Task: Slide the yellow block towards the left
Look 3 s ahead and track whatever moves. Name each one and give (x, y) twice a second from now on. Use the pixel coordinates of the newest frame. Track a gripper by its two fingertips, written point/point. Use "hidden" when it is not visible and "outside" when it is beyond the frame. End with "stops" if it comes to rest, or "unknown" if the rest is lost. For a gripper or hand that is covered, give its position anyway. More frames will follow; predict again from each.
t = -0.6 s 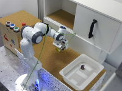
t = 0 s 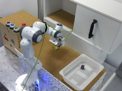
yellow block: (55, 47) (54, 47) (52, 46) (51, 45) stops
gripper: (57, 46)/(57, 46) (54, 45)/(54, 45) (52, 43)/(52, 43) (50, 40)/(50, 40) (51, 40)/(47, 38) (52, 43)/(47, 40) (52, 44)/(48, 41)

